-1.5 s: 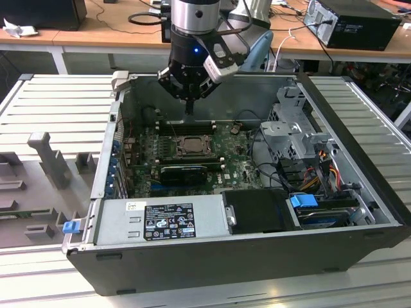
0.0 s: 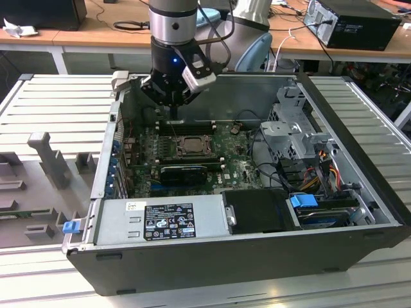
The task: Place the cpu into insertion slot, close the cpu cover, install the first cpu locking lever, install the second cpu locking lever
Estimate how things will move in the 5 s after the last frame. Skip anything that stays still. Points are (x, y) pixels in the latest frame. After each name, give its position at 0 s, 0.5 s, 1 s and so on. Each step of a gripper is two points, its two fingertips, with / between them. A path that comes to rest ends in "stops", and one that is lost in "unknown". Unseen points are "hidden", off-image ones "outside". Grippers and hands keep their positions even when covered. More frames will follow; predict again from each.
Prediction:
gripper: (173, 121)/(173, 121) (173, 123)/(172, 123) (168, 126)/(168, 126) (163, 128)/(163, 128) (163, 125)/(163, 125) (163, 122)/(163, 122) (166, 121)/(166, 121) (167, 122)/(166, 122) stops

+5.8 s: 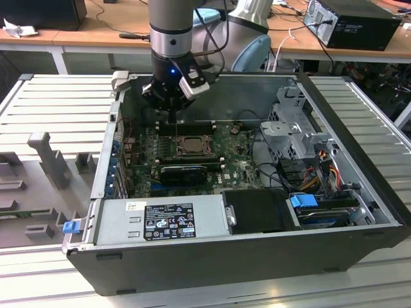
first metal CPU locking lever: (177, 129) (185, 130) (190, 130) (190, 131) (190, 131) (190, 132) (190, 133) stops
gripper: (173, 123)/(172, 123) (177, 124)/(177, 124) (184, 124)/(184, 124) (188, 125)/(188, 125) (193, 127)/(192, 127) (195, 129)/(195, 129) (198, 131)/(197, 131) (198, 132)/(198, 132) (199, 133)/(198, 133) stops

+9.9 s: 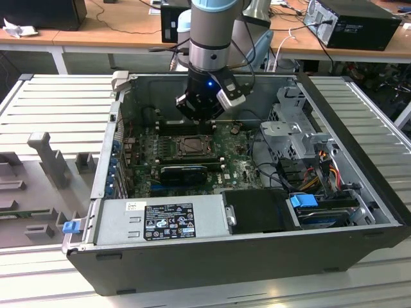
gripper: (201, 132)/(201, 132) (201, 128)/(201, 128) (201, 130)/(201, 130) (201, 130)/(201, 130) (202, 130)/(201, 130) (202, 131)/(201, 131) (202, 130)/(201, 130) (202, 132)/(202, 132) (202, 136)/(202, 136) (202, 137)/(202, 137) (203, 141)/(202, 141)

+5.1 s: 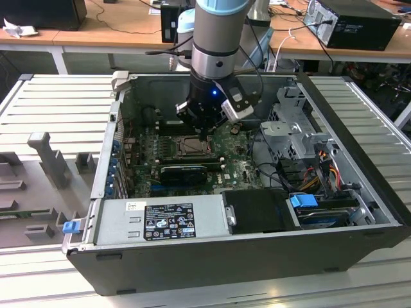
gripper: (203, 141)/(203, 141) (203, 146)/(203, 146) (201, 147)/(201, 147) (198, 150)/(198, 150) (189, 152)/(189, 152) (188, 155)/(188, 155) (185, 158)/(184, 158) (181, 157)/(181, 157) (178, 159)/(178, 159) stops

